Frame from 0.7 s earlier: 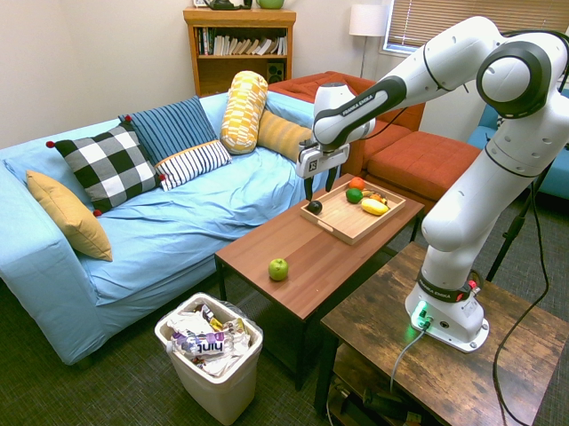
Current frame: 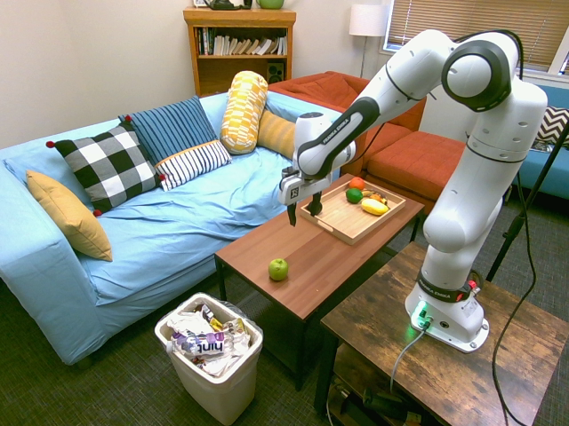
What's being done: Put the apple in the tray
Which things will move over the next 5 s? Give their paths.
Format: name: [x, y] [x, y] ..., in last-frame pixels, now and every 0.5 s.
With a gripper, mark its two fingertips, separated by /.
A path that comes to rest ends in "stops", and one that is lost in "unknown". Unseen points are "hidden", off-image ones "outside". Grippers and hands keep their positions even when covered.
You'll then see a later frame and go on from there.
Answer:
green apple: [278, 270] [278, 270] [278, 270] [278, 270] [279, 269] [281, 245] [311, 214] [345, 199] [352, 204] [353, 210] [351, 212]
robot gripper: [293, 225]/[313, 216] [284, 247]/[303, 236] [274, 268]/[294, 257] [270, 279]/[290, 268] [271, 279]/[289, 268] [273, 255]/[291, 245] [302, 222]/[320, 216] [335, 205]/[354, 202] [343, 209]/[361, 208] [344, 215]/[362, 213] [342, 217]/[360, 216]

